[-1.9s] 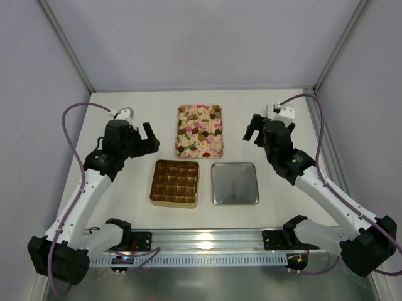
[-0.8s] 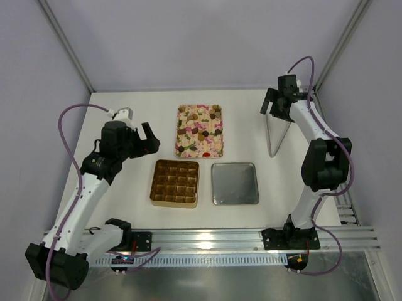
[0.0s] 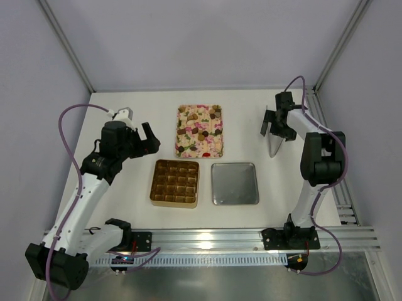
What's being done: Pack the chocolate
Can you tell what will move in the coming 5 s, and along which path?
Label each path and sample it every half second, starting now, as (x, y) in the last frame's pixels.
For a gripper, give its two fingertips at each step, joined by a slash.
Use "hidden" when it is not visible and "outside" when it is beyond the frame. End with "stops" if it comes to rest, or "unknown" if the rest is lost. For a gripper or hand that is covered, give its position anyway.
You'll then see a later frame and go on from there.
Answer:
metal tongs: (276, 131) (276, 131) (276, 131) (276, 131) (270, 130) (267, 124) (250, 127) (225, 135) (224, 139) (224, 143) (223, 146)
robot's right gripper: (266, 136)/(286, 141) (264, 140)/(283, 145) (267, 139)/(284, 143) (268, 138)/(283, 141) (266, 138)/(277, 140) (264, 126)/(275, 128) (245, 126)/(254, 126) (222, 139)/(230, 137) (224, 144)/(232, 143) (223, 149)/(231, 147) (224, 153)/(230, 151)

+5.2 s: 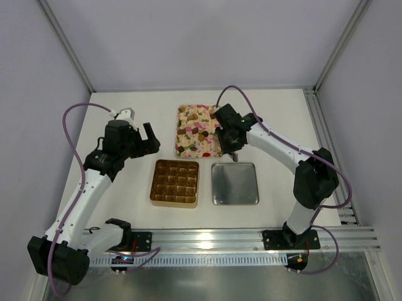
metal tongs: (223, 147) (213, 145) (187, 161) (177, 170) (178, 171) (178, 171) (178, 170) (183, 159) (194, 148) (208, 138) (212, 137)
white chocolate piece: (210, 139) (200, 136) (169, 153) (159, 163) (160, 164) (160, 165) (162, 166) stops
robot's right gripper: (224, 153)/(230, 152) (213, 149)/(218, 147) (184, 168)/(189, 165) (178, 175)/(183, 172) (179, 177)/(183, 173) (178, 177)/(184, 173) (178, 177)/(184, 173) (181, 166)/(188, 162) (210, 141)/(217, 139) stops

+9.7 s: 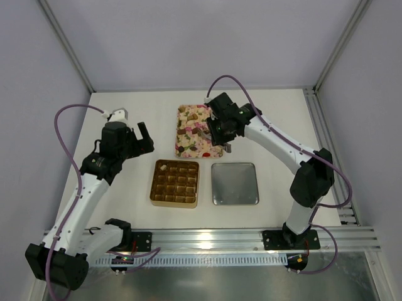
metal tongs: (215, 140) (205, 147) (192, 163) (190, 166) (189, 167) (198, 156) (211, 136) stops
caramel-coloured chocolate piece: (202, 132) (190, 139) (173, 155) (172, 157) (172, 165) (173, 169) stops
robot's right gripper: (214, 145)/(219, 143) (206, 152)/(211, 149) (194, 168)/(199, 165) (191, 172)/(196, 169) (189, 174)/(196, 170) (196, 162)/(204, 158) (211, 137)/(219, 134) (211, 138)/(218, 134) (210, 140)/(217, 136) (211, 140)/(216, 137) (214, 141)/(218, 139)

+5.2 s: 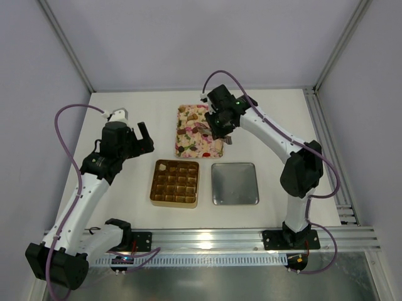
metal tongs: (214, 134) (212, 143) (201, 166) (205, 163) (211, 150) (217, 137) stops
brown chocolate piece: (197, 127) (192, 135) (181, 161) (183, 164) (183, 167) stops
robot's right gripper: (214, 139)/(219, 137) (212, 148)/(216, 146) (202, 173)/(206, 170) (202, 175)/(208, 171) (204, 166)/(211, 162) (216, 141)/(224, 139) (214, 142)/(222, 139) (215, 143)/(222, 140) (215, 143)/(221, 141) (216, 140)/(221, 139) (216, 139)/(221, 138)

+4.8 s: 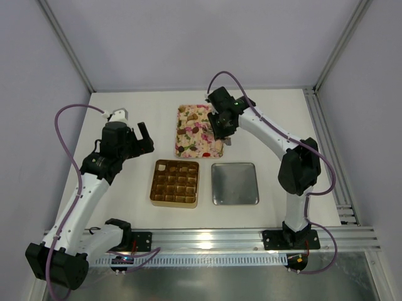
metal tongs: (217, 135) (217, 135) (212, 156) (213, 170) (211, 172) (210, 172) (212, 163) (224, 136) (227, 128) (227, 130) (228, 136)
round dark chocolate piece: (205, 129) (203, 128) (195, 149) (193, 164) (192, 167) stops
robot's right gripper: (216, 139)/(221, 138) (216, 140)/(221, 139) (208, 158)/(214, 155) (213, 176)/(218, 173) (210, 177)/(215, 174) (208, 178)/(215, 174) (210, 175)/(217, 171) (225, 140)/(233, 138) (225, 137)/(233, 135) (225, 138)/(232, 136) (225, 141)/(232, 139)

